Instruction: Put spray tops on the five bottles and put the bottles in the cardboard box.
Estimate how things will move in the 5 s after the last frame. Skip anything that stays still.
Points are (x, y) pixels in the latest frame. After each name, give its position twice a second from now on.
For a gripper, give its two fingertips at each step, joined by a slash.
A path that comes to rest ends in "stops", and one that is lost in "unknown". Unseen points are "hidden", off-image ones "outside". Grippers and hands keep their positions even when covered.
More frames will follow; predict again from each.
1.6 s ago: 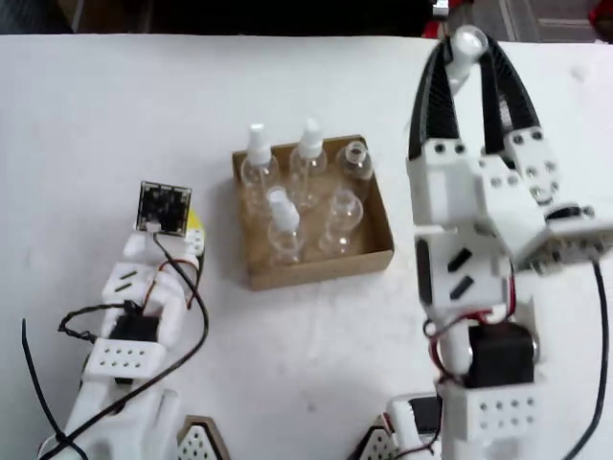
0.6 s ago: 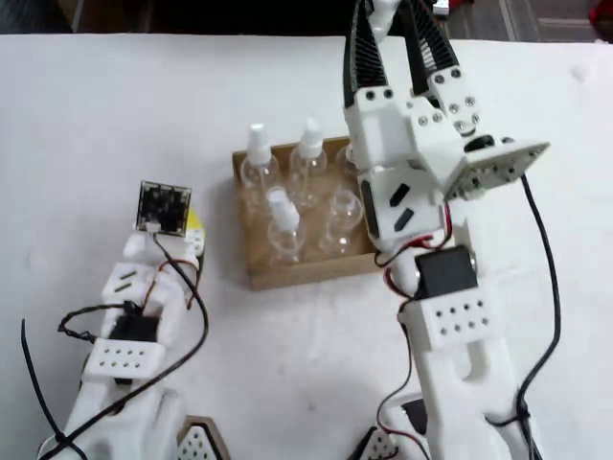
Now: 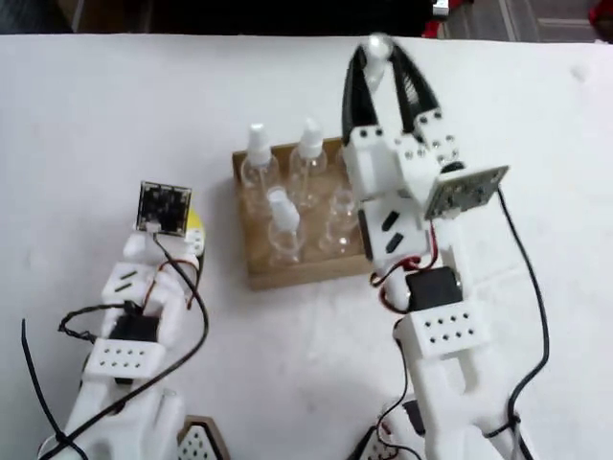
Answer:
white spray top: (375, 67) (380, 75) (385, 81) (378, 90) (368, 111) (365, 125) (360, 135) (357, 142) stops
right gripper: (361, 46)/(392, 41) (367, 54)/(395, 50) (373, 61)/(398, 57) (366, 70)/(391, 66) (357, 93)/(379, 90) (354, 107)/(375, 104) (348, 116)/(370, 113) (343, 124)/(367, 121) (345, 127)/(371, 122) (344, 129)/(370, 124) (342, 126)/(365, 124)

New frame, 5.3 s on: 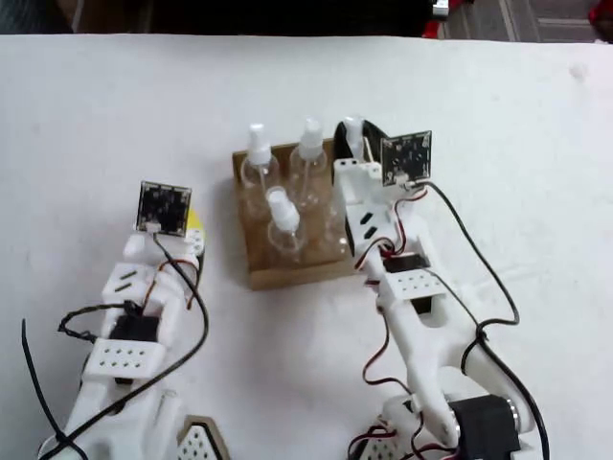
white spray top: (355, 140) (363, 147) (368, 154) (365, 151) (364, 149) (365, 149) (367, 150) (361, 153) (355, 155) stops
right gripper: (342, 122)/(364, 120) (350, 129)/(372, 127) (356, 136)/(378, 134) (353, 133)/(376, 131) (351, 131)/(374, 129) (352, 131)/(375, 129) (360, 130)/(383, 126) (383, 120)/(411, 117) (407, 110)/(439, 107) (469, 217)/(502, 211) (457, 284)/(471, 261)

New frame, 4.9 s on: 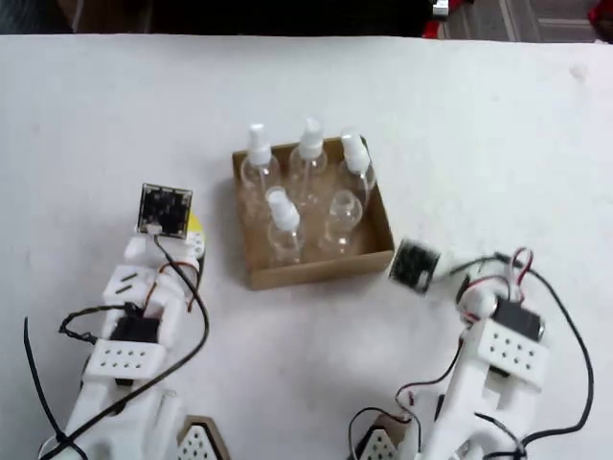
white spray top: (462, 292) hidden hidden hidden hidden hidden (380, 79) (351, 96) (333, 126) (339, 162) (343, 183)
left gripper: (179, 210)/(190, 211) (179, 211)/(190, 212) (179, 211)/(190, 212) (179, 211)/(190, 212) (182, 212)/(193, 213) (198, 218)/(209, 220) stops
right gripper: (459, 279)/(475, 261) (452, 299)/(458, 262) (455, 289)/(461, 254) (462, 267)/(470, 243) (473, 224)/(486, 206) (438, 120)/(464, 109) (363, 60)/(394, 58) (334, 76)/(363, 74) (317, 110)/(345, 106) (323, 144)/(349, 141) (327, 164)/(351, 161)

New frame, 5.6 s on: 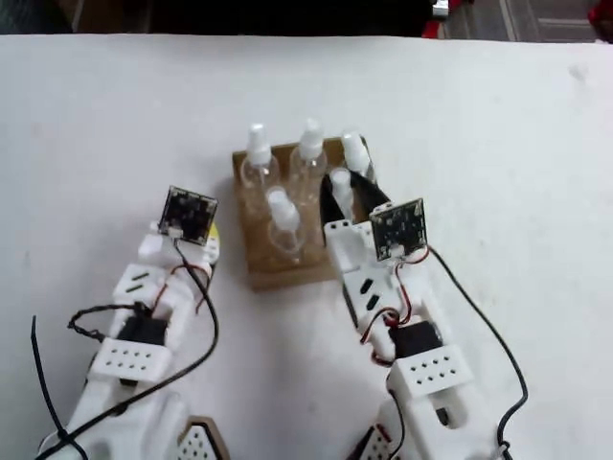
white spray top: (343, 195) (333, 193) (340, 195) (347, 194) (349, 198) (349, 204) (348, 205) stops
right gripper: (327, 174)/(351, 172) (316, 176)/(340, 172) (323, 176)/(347, 173) (329, 181)/(363, 178) (331, 181)/(368, 175) (333, 180)/(371, 170) (333, 175)/(372, 164) (334, 161)/(375, 148) (389, 174)/(424, 169) (457, 195)/(486, 199) (401, 233)/(431, 227)

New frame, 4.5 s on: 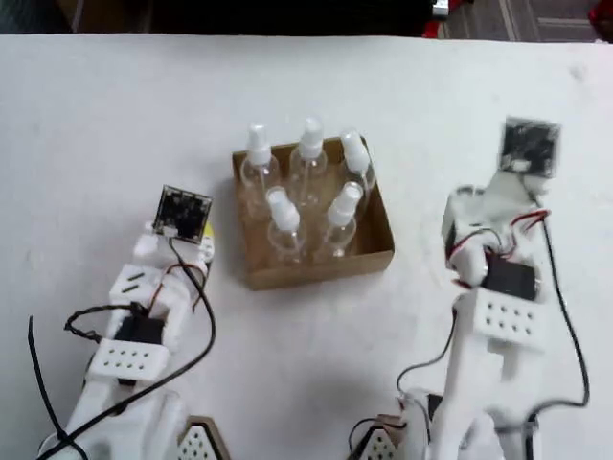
white spray top: (355, 155) (355, 155) (352, 162) (349, 168) stops
white spray top: (344, 207) (344, 207) (329, 213) (321, 216) stops
cardboard box: (312, 213) (312, 213) (303, 213) stops
clear bottle with spray top: (285, 230) (285, 230) (270, 227) (262, 225) stops
clear plastic bottle: (354, 186) (354, 186) (351, 195) (349, 200) stops
clear plastic bottle: (336, 234) (336, 234) (322, 237) (314, 239) stops
left gripper: (194, 218)/(205, 220) (194, 218)/(205, 220) (194, 218)/(205, 220) (184, 210)/(194, 212) (125, 165)/(136, 165) (79, 151)/(90, 153) (44, 194)/(55, 195) (75, 225)/(86, 226) (122, 250)/(133, 251) (153, 279)/(164, 280) (158, 299)/(169, 301)
right gripper: (457, 195)/(486, 199) (401, 233)/(431, 227) (382, 244)/(414, 236) (391, 238)/(424, 230) (405, 204)/(442, 197) (451, 196)/(471, 194) (479, 274)/(527, 267) (456, 295)/(504, 287) (423, 296)/(461, 289) (405, 306)/(436, 301) (417, 324)/(447, 324)

